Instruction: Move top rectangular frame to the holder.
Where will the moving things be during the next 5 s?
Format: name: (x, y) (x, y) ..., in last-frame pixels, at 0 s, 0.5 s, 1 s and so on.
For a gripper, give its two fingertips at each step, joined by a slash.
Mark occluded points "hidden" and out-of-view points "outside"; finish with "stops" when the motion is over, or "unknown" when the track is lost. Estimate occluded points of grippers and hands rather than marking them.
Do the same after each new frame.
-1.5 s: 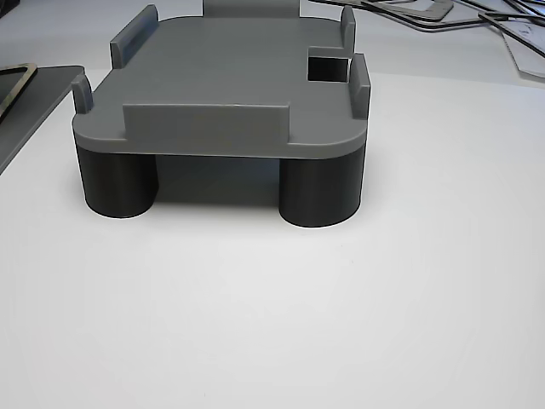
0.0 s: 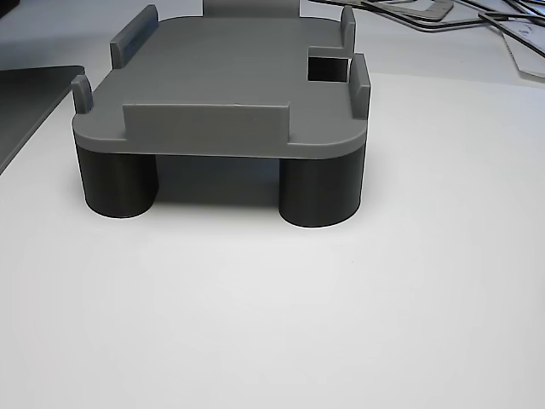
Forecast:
adhesive-backed rectangular frame: hidden hidden hidden hidden (232, 23) (232, 30) (232, 38) (233, 52) (235, 65) stops
black robot gripper: outside outside outside outside (96, 59)/(117, 59) (95, 65)/(117, 63) (95, 70)/(117, 68) outside outside outside outside

